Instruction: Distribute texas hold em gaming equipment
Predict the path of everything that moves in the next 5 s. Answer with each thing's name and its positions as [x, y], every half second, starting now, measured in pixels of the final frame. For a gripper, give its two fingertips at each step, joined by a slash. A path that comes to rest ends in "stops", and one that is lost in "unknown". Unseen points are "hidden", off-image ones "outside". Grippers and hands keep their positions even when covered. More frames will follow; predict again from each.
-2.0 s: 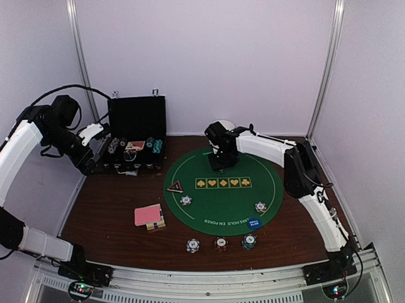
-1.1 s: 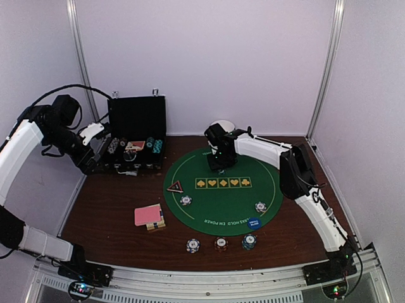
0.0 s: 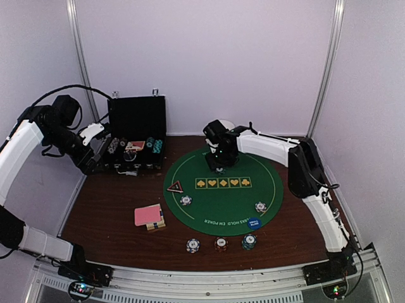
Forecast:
green poker chip stack: [249, 240] [249, 240] [249, 240] [249, 240] hidden hidden hidden hidden hidden hidden [193, 213]
robot's right gripper: [211, 167]/[222, 163] [218, 198]/[234, 190] [239, 233]/[256, 223] [240, 241]/[256, 231] [241, 243]/[256, 235] [244, 242]/[253, 237] [242, 238]/[250, 233] [209, 219]/[218, 213] [184, 216]/[192, 211] [187, 213]/[195, 208] [186, 213]/[198, 206]

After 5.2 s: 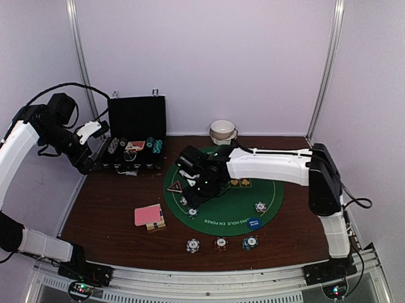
green poker chip stack: [250, 242] [250, 242] [250, 242] [250, 242] hidden hidden hidden hidden [243, 211] stops
robot's right gripper: [191, 204]/[203, 196] [238, 228]/[255, 218] [241, 240]/[261, 231] [239, 246]/[257, 238] [241, 248]/[255, 241] [243, 244]/[252, 240] [244, 244]/[253, 239] [238, 227]/[247, 222] [238, 212]/[247, 208] [237, 214]/[246, 210] [236, 213]/[249, 207]

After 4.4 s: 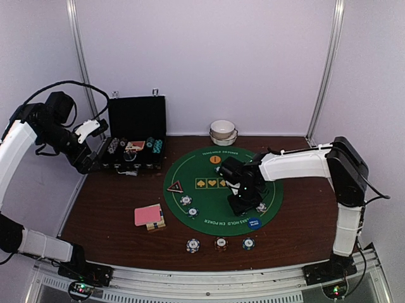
red and black poker chip stack: [221, 242] [221, 242] hidden hidden hidden hidden hidden hidden hidden [244, 161] [244, 164]
robot's right gripper: [237, 213]/[246, 209] [236, 214]/[248, 209] [213, 229]/[230, 215] [210, 248]/[226, 233] [212, 251]/[225, 238] [214, 249]/[224, 239] [216, 247]/[223, 239] [215, 213]/[223, 207] [237, 159]/[245, 157] [242, 158]/[249, 157] [240, 164]/[248, 163]

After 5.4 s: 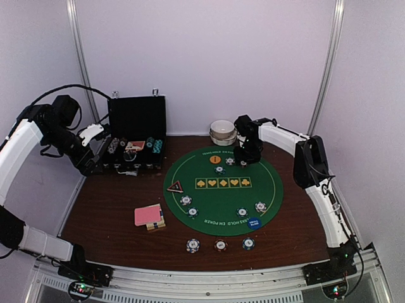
red and black poker chip stack: [221, 245] [221, 245] [221, 245] [221, 245] hidden hidden hidden hidden [203, 202] [202, 202] hidden
robot's right gripper: [238, 164]/[250, 163] [224, 164]/[239, 158] [210, 240]/[225, 224] [213, 253]/[227, 238] [216, 252]/[226, 241] [216, 248]/[223, 240] [206, 223]/[214, 216] [202, 204]/[210, 199] [198, 205]/[208, 199] [204, 205]/[216, 197] [215, 246]/[230, 230]

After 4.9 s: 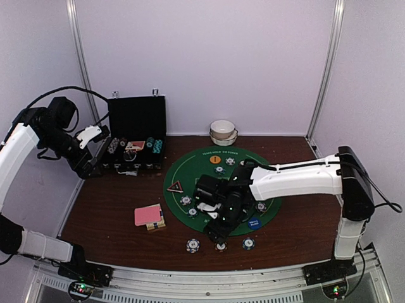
red and black poker chip stack: [221, 246] [221, 246] hidden hidden [260, 193] [265, 195] [270, 197] stops
robot's left gripper: [91, 158]/[103, 175] [91, 159]/[103, 175] [91, 159]/[103, 176] [91, 159]/[103, 176] [92, 163]/[103, 180] [100, 182]/[108, 198] [114, 194]/[120, 213] [125, 201]/[129, 221] [133, 202]/[136, 222] [137, 202]/[138, 223] [140, 206]/[139, 226]
robot's right gripper: [214, 240]/[229, 224] [213, 252]/[226, 237] [216, 249]/[223, 241] [217, 240]/[224, 232] [247, 196]/[256, 192] [267, 192]/[275, 190] [267, 197]/[277, 195] [261, 184]/[284, 181] [245, 175]/[269, 172] [242, 173]/[266, 171] [242, 171]/[267, 169]

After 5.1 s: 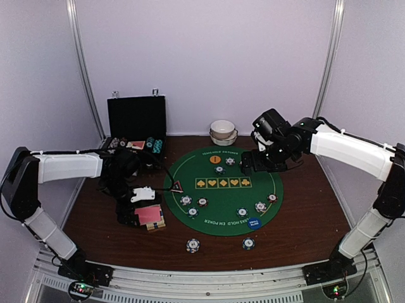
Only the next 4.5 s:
robot's right gripper: [242, 171]/[267, 169] [241, 172]/[266, 170] [239, 173]/[264, 171] [239, 173]/[264, 171] [239, 174]/[264, 171] [239, 174]/[263, 172] [238, 176]/[263, 174] stops

